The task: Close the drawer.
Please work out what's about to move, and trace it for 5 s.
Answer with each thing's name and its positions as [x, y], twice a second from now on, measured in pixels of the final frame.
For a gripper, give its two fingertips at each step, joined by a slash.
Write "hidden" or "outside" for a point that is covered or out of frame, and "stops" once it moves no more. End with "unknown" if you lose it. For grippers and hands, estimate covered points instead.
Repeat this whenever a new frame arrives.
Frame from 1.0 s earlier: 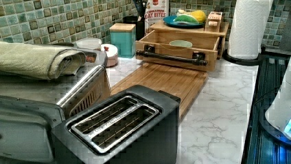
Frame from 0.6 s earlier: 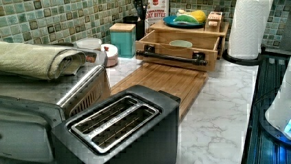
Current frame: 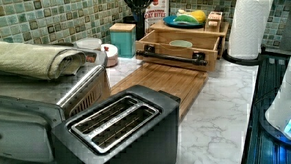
wooden drawer with black handle: [178, 49] [178, 49] [178, 49] [178, 49] [178, 49] [180, 46] [183, 44] [185, 41] [188, 38] stops
black robot gripper: [138, 24]/[140, 24] [142, 40]/[144, 39] [151, 58]/[154, 58] [158, 66]/[161, 65] [161, 67]/[164, 67] [165, 64]/[168, 64] [169, 61]/[172, 61] [173, 57]/[176, 57] [177, 52]/[180, 51] stops

